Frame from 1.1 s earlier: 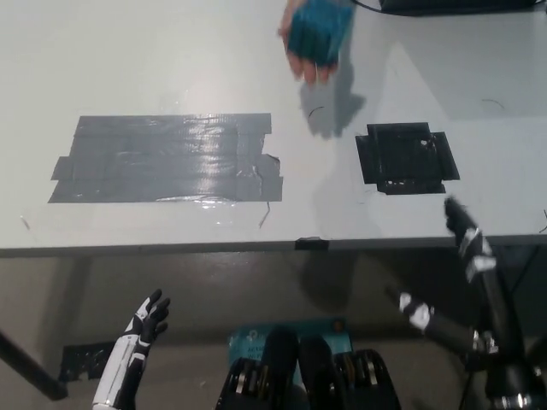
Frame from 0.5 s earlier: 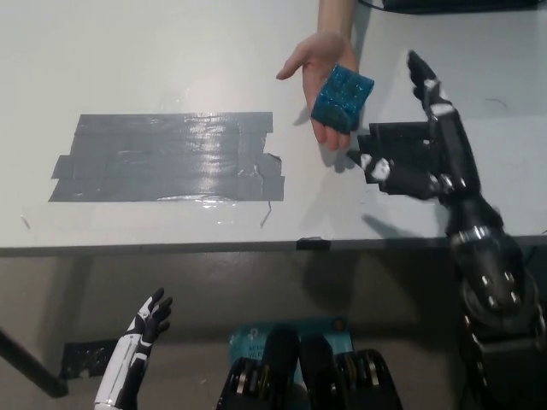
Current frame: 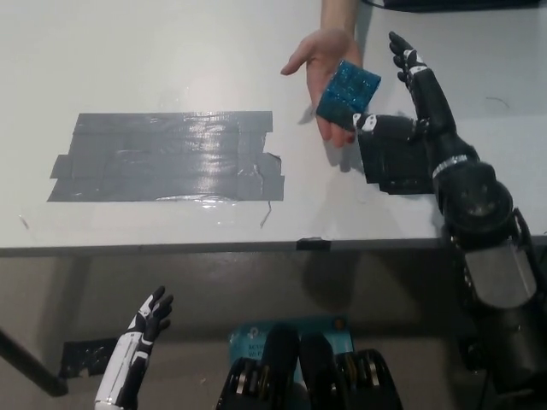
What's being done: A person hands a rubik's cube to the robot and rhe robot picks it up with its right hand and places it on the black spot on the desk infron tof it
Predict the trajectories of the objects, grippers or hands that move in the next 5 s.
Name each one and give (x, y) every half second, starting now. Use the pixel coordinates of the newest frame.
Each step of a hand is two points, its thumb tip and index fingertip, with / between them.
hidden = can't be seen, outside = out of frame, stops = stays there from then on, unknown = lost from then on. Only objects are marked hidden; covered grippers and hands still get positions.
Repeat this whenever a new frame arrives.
blue cube: (348, 95) (353, 94) (346, 99) (357, 99) (392, 41) (461, 52) (427, 142) (421, 148) (434, 142) (430, 142) (425, 143)
human hand: (282, 73)/(327, 140) (291, 73)/(331, 141) (291, 76)/(321, 143) (302, 82)/(324, 143) (323, 75)/(337, 91) outside outside outside outside outside outside
left robot hand: (168, 322)/(171, 296) (169, 317)/(173, 292) (170, 311)/(174, 286) (171, 304)/(174, 280) (173, 297)/(175, 273) (174, 296)/(175, 271) (176, 293)/(175, 267) (177, 292)/(175, 265) (178, 290)/(177, 262) (179, 297)/(178, 270) (178, 308)/(179, 283)
right robot hand: (341, 118)/(391, 33) (340, 112)/(386, 35) (330, 125)/(357, 56) (343, 121)/(367, 70) (373, 66)/(406, 9) (442, 73)/(487, 23) (410, 164)/(443, 109) (404, 162)/(438, 81) (435, 104)/(501, 3) (423, 207)/(492, 103) (374, 346)/(425, 255)

